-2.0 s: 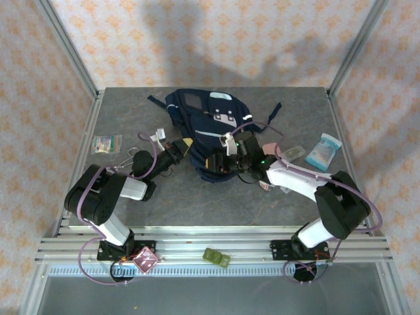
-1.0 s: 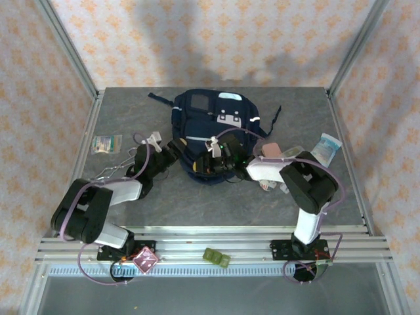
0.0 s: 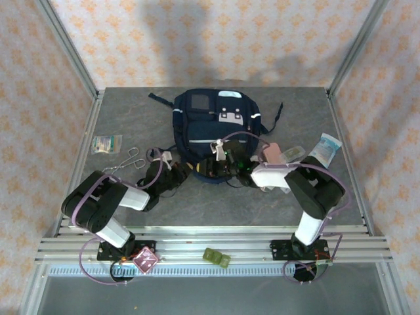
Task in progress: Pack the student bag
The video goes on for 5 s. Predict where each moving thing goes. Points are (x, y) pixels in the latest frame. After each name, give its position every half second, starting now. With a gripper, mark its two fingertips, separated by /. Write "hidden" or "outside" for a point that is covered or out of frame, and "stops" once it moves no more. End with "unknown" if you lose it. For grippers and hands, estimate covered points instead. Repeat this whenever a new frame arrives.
left gripper: (192, 166)/(191, 169) (196, 159)/(194, 162) (199, 158)/(198, 161) (199, 159)/(198, 162) (200, 156)/(199, 159) (201, 153)/(200, 155) (203, 149)/(201, 152) (198, 144)/(197, 147) (193, 139)/(191, 142) (187, 134)/(186, 137) (183, 135)/(183, 138)
right gripper: (197, 166)/(198, 170) (201, 171)/(201, 175) (202, 175)/(202, 179) (200, 175)/(200, 179) (202, 170)/(202, 174) (205, 163)/(205, 167) (208, 156)/(207, 160) (220, 152)/(219, 156) (234, 149)/(233, 153) (248, 146)/(247, 150) (238, 144)/(236, 148)

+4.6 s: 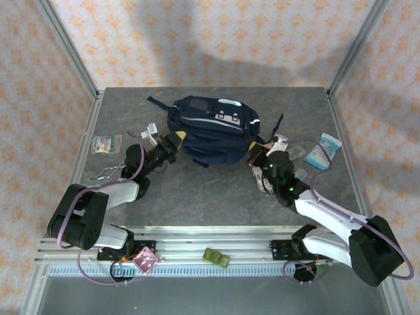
navy blue backpack: (213, 129) (213, 127) (213, 125) (213, 125) (215, 125) (215, 126) (210, 128) (209, 131) (208, 132) stops
left gripper: (186, 133)/(184, 136) (182, 136)/(183, 139) (179, 138)/(181, 142) (196, 146)/(198, 150) (203, 143)/(205, 147) (198, 147)/(198, 150) (189, 146)/(189, 149) (186, 154)/(187, 157) (194, 154)/(195, 157) (202, 154)/(203, 157) (206, 154)/(207, 158)
right gripper: (251, 145)/(249, 149) (235, 144)/(233, 148) (218, 142)/(217, 147) (214, 146)/(213, 151) (213, 153)/(212, 157) (224, 151)/(222, 156) (238, 148)/(235, 152) (237, 153)/(235, 158) (238, 144)/(237, 149) (240, 136)/(239, 140) (240, 131)/(239, 135)

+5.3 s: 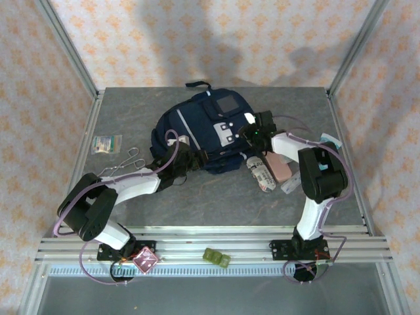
navy blue backpack: (204, 131) (205, 131) (200, 127) (215, 127) (211, 129) (211, 129) (211, 129) (211, 129) (210, 127) (208, 127) (205, 127)
left gripper: (206, 156)/(207, 159) (204, 159)/(205, 161) (201, 156)/(202, 159) (200, 145)/(201, 148) (228, 146)/(229, 152) (225, 149)/(225, 154) (222, 152)/(222, 156) (212, 153)/(212, 157) (196, 151)/(196, 154) (198, 152)/(197, 155) (204, 154)/(203, 157)
right gripper: (240, 131)/(239, 135) (241, 134)/(241, 137) (242, 131)/(241, 134) (249, 125)/(247, 128) (241, 127)/(240, 130) (241, 129)/(239, 131) (240, 130)/(238, 132) (241, 130)/(240, 133) (245, 120)/(243, 123) (238, 126)/(237, 129) (228, 136)/(228, 139)

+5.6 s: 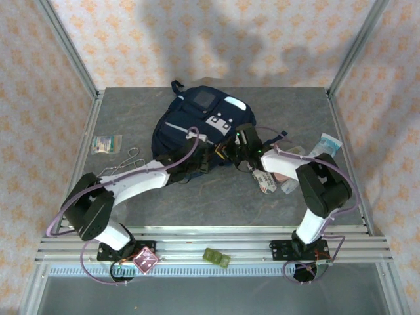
left gripper: (211, 157)/(210, 160) (190, 156)/(190, 159) (204, 157)/(204, 160) (209, 154)/(209, 158) (200, 154)/(200, 158) (188, 150)/(188, 154) (215, 142)/(211, 151) (221, 145)/(214, 153) (216, 144)/(213, 147) (211, 127)/(208, 130) (210, 125)/(207, 128)
right gripper: (217, 148)/(217, 152) (229, 132)/(228, 135) (228, 124)/(228, 127) (219, 142)/(219, 145) (216, 140)/(215, 143) (219, 134)/(218, 137) (225, 132)/(224, 136) (244, 140)/(240, 147) (252, 148)/(248, 156) (258, 166)/(254, 176) (247, 169)/(244, 182)

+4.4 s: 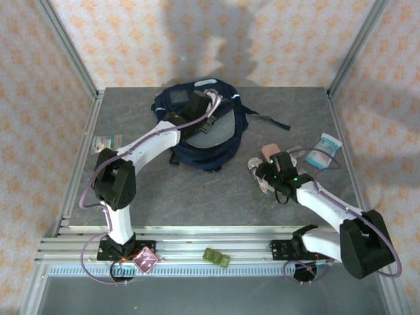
newspaper-print case: (261, 175) (257, 176) (243, 152) (205, 138) (199, 127) stops
left gripper: (211, 127)/(209, 130) (210, 125)/(207, 128) (210, 124)/(207, 127) (206, 121)/(203, 123) (203, 120)/(201, 122) (206, 124)/(203, 127) stops
right gripper: (261, 165)/(256, 174) (249, 171)/(246, 186) (236, 159)/(235, 168) (199, 136)/(199, 146) (205, 127)/(204, 137) (233, 135)/(230, 145) (262, 151)/(258, 162) (261, 152)/(257, 163) (260, 153)/(256, 164) (260, 152)/(256, 163) (254, 156)/(250, 167)

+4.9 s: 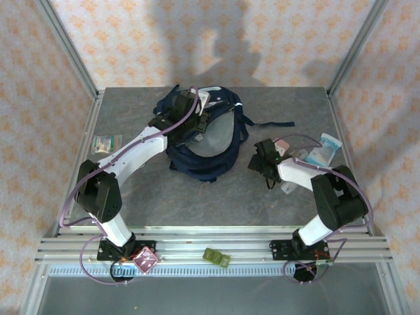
navy blue backpack: (201, 131) (201, 131) (201, 131) (201, 130) (206, 133) (214, 131) (222, 128) (225, 127) (227, 127) (227, 130) (226, 132)
pink case: (274, 156) (271, 154) (240, 143) (216, 131) (215, 133) hidden hidden hidden hidden hidden hidden
left gripper: (206, 125)/(203, 127) (206, 125)/(203, 127) (207, 124)/(204, 127) (207, 122)/(204, 125) (214, 126)/(211, 129) (212, 130)/(212, 135) (209, 133)/(211, 142) (213, 131)/(215, 141) (212, 126)/(214, 133) (212, 126)/(214, 130) (211, 126)/(212, 130)
right gripper: (254, 156)/(249, 167) (255, 158)/(253, 167) (231, 155)/(231, 164) (207, 135)/(207, 144) (224, 139)/(222, 149) (227, 148)/(225, 157) (225, 156)/(222, 165) (226, 159)/(223, 167) (227, 161)/(225, 169) (222, 159)/(221, 167) (219, 154)/(217, 161)

